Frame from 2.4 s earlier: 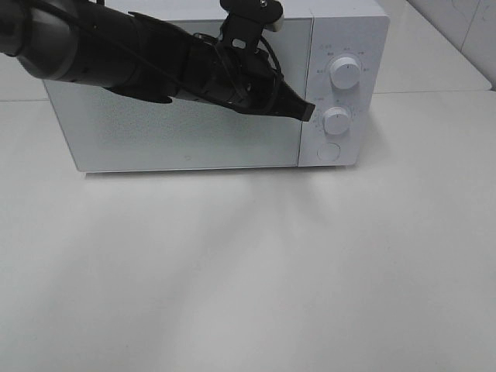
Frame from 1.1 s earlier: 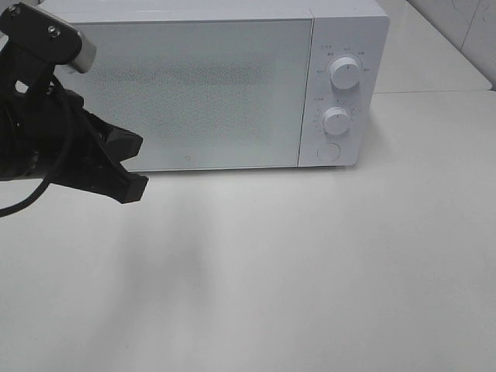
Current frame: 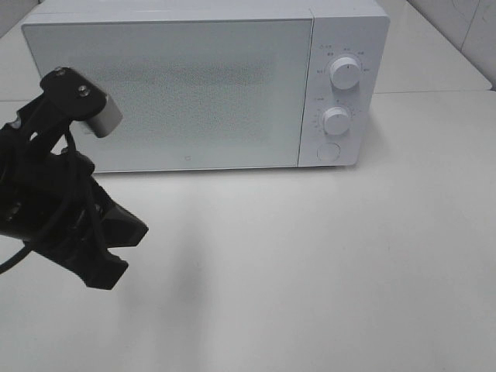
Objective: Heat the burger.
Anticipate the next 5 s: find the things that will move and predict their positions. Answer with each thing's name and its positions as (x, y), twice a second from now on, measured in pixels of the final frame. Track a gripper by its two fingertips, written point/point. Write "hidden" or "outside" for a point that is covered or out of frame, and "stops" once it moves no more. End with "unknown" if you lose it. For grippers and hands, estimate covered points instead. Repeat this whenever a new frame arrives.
left gripper: (121, 273)/(145, 231) (64, 238)/(76, 207) outside outside outside outside outside outside outside outside outside
right gripper: outside outside outside outside outside outside outside outside outside (377, 94)/(406, 85) (336, 117)/(361, 114)

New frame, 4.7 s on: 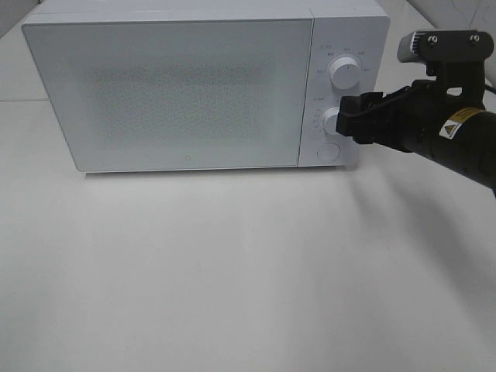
right gripper: (346, 102)/(371, 98) (330, 127)/(353, 126) (323, 123)/(353, 122) (320, 118)/(353, 118) (321, 123)/(352, 122) (322, 123)/(351, 122) (322, 122)/(350, 122) (323, 119)/(348, 123) (329, 111)/(342, 132) (334, 108)/(333, 137) (339, 104)/(331, 139)

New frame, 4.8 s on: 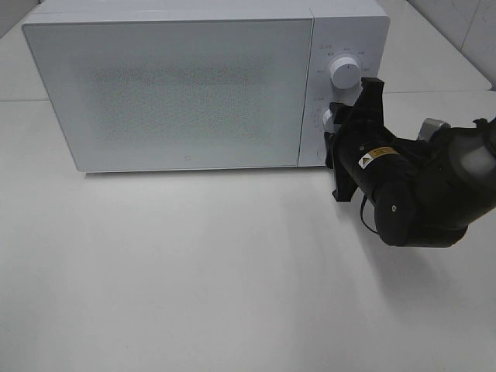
right gripper: (336, 108)/(330, 137) (339, 100)/(334, 143) (311, 94)/(326, 125) (281, 100)/(313, 96) (301, 128)/(316, 106) (406, 94)/(424, 72) (482, 122)/(487, 83) outside outside outside outside

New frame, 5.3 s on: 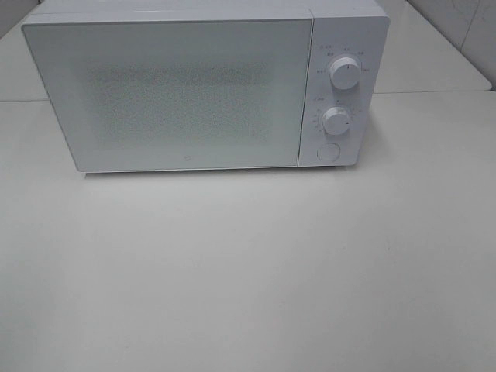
right gripper: outside outside outside (439, 101)/(448, 93) (400, 109)/(406, 106) (375, 124)/(379, 126) (353, 147)/(355, 151) (338, 146)/(339, 150) (325, 145)/(327, 149) (322, 149)/(323, 154) (318, 153)/(319, 157)

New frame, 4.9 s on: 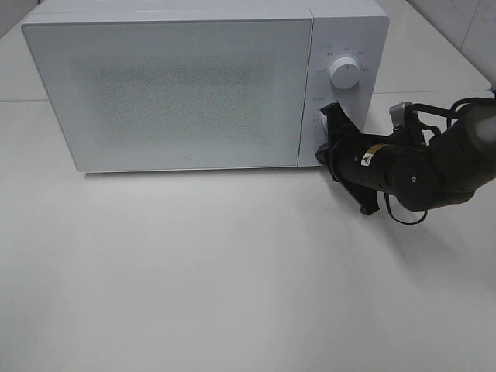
white microwave door: (174, 96) (174, 96) (171, 117) (119, 159) (69, 184) (56, 188) stops
right gripper: (319, 153)/(319, 157) (319, 153)/(320, 157) (319, 150)/(320, 154) (322, 148)/(323, 153) (324, 135)/(326, 139) (314, 135)/(318, 136) (352, 154)/(360, 155) (375, 177)/(385, 182) (301, 164)/(328, 133) (230, 170)/(261, 134) (192, 153)/(209, 128)

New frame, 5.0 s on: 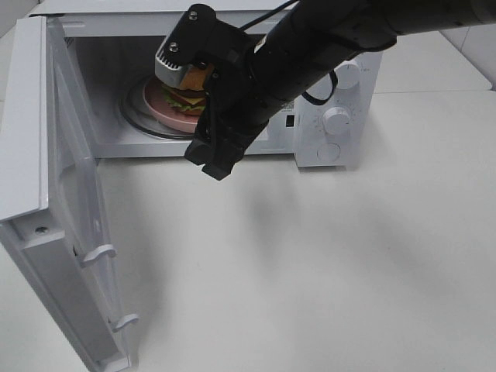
right gripper: (192, 153)/(209, 128) (200, 143)/(206, 115) (207, 134)/(210, 107) (212, 131)/(214, 102) (204, 136)/(207, 105) (200, 144)/(203, 112) (198, 149)/(201, 117) (203, 141)/(206, 115) (201, 138)/(203, 119) (200, 136)/(201, 125) (200, 135)/(201, 126)

